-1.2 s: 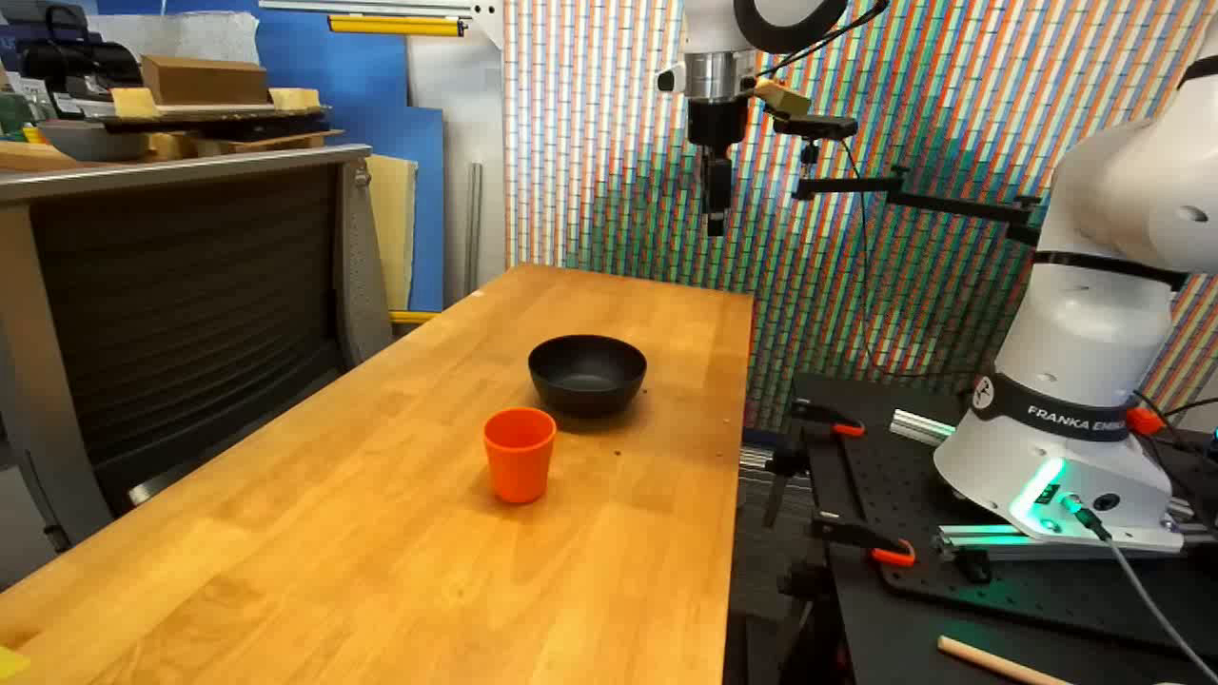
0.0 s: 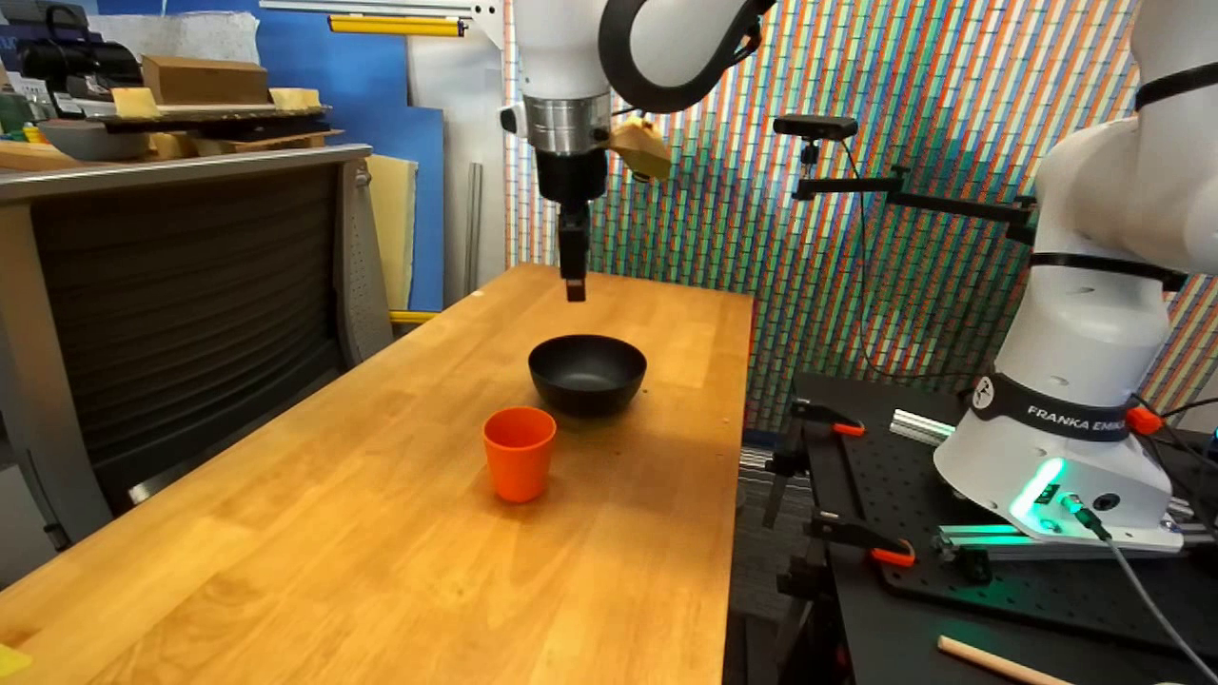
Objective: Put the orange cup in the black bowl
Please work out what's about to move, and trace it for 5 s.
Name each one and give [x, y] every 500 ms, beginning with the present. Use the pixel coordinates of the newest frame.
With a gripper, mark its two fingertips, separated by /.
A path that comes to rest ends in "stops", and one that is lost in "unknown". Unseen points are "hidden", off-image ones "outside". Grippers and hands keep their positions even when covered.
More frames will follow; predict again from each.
orange cup: [520, 453] [520, 453] [520, 453] [520, 453] [527, 453] [536, 453] [552, 378] [569, 304] [589, 332] [587, 361] [586, 365]
gripper: [580, 263]/[578, 298] [515, 321]/[509, 360] [503, 341]/[495, 381] [520, 357]/[514, 397] [554, 403]/[553, 435] [542, 436]/[542, 444] [533, 401]/[533, 403] [583, 290]/[582, 292] [601, 322]/[600, 324] [598, 351]/[595, 356] [587, 294]/[571, 314]

